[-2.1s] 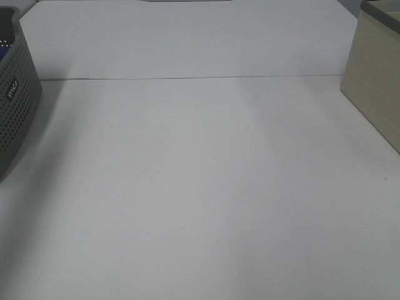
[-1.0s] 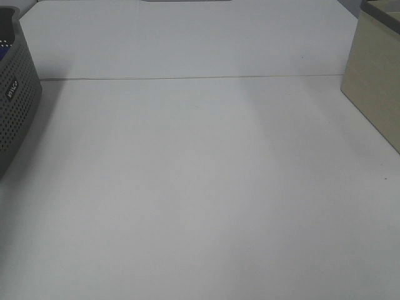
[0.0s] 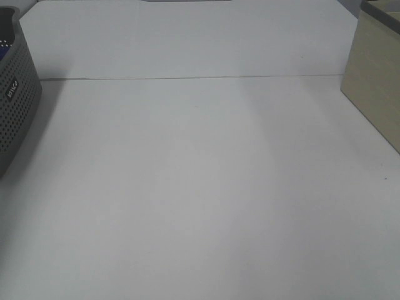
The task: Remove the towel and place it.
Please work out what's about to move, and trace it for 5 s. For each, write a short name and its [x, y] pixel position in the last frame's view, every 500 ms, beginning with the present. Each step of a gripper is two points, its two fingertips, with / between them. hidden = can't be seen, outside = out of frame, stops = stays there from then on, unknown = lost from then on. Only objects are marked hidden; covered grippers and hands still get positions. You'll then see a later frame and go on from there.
blue towel: [3, 52] [3, 52] [3, 52] hidden hidden hidden hidden [94, 44] [104, 48] [104, 49] [107, 51]
right gripper: outside outside outside outside outside outside outside [258, 84]/[278, 57] [207, 56]/[216, 38] [166, 64]/[173, 45] [153, 90]/[160, 69]

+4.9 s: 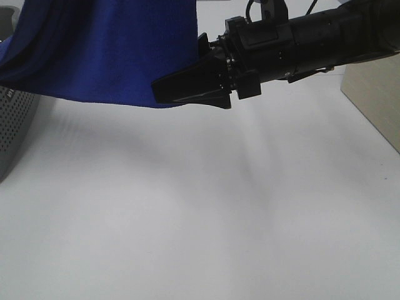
blue towel: [106, 50] [108, 53] [111, 54] [119, 42] [100, 36] [113, 44] [155, 56] [188, 61] [196, 50] [189, 42] [179, 44]
right gripper: [153, 92]/[161, 67] [154, 86]/[158, 74] [154, 77]/[156, 73] [185, 48]/[186, 45] outside outside outside outside outside outside outside

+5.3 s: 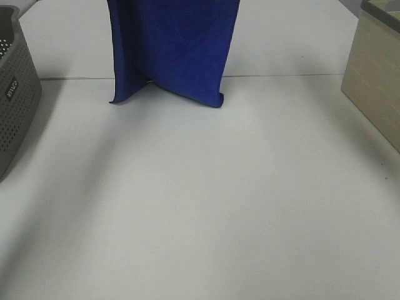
blue towel: [173, 46] [178, 48] [192, 55] [199, 55] [193, 56] [175, 58] [168, 65] [169, 69] [171, 95] [176, 141] [180, 187]

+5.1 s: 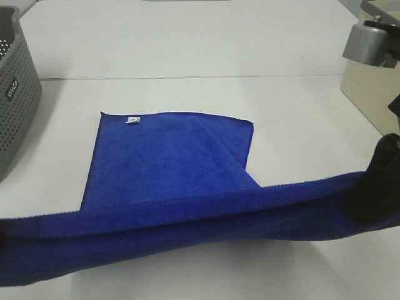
blue towel: [181, 199] [179, 216] [176, 222] [176, 219] [173, 162] [165, 82] [179, 67] [180, 60] [181, 53] [182, 50] [182, 60]
left gripper: [2, 244]/[2, 239] outside outside outside [4, 151]/[5, 147] outside outside outside outside outside outside
right gripper: [349, 216]/[346, 210] [345, 267]/[342, 263] [339, 299]/[337, 299] [325, 288]/[323, 287] [319, 124]/[317, 119] outside outside outside outside outside outside

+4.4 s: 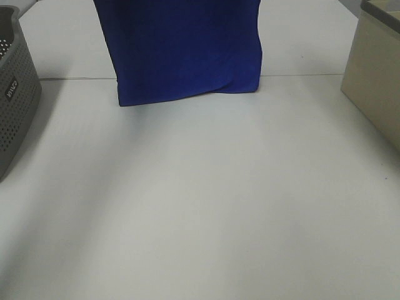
blue towel: [182, 47] [182, 58] [181, 69] [186, 111] [190, 174] [187, 216] [186, 219] [186, 218] [188, 216] stops
left gripper: outside outside [49, 49]/[51, 44] [18, 108]/[21, 103] [4, 195]/[5, 190] outside outside outside [15, 299]/[18, 299] [44, 299]/[47, 299] [56, 299]/[59, 299]
right gripper: outside outside [316, 22]/[314, 17] [320, 102]/[317, 96] [342, 213]/[340, 207] [352, 292]/[350, 287] [350, 299]/[348, 299] [341, 299]/[339, 299] [328, 299]/[326, 299] [318, 299]/[315, 299] [313, 299]/[311, 299]

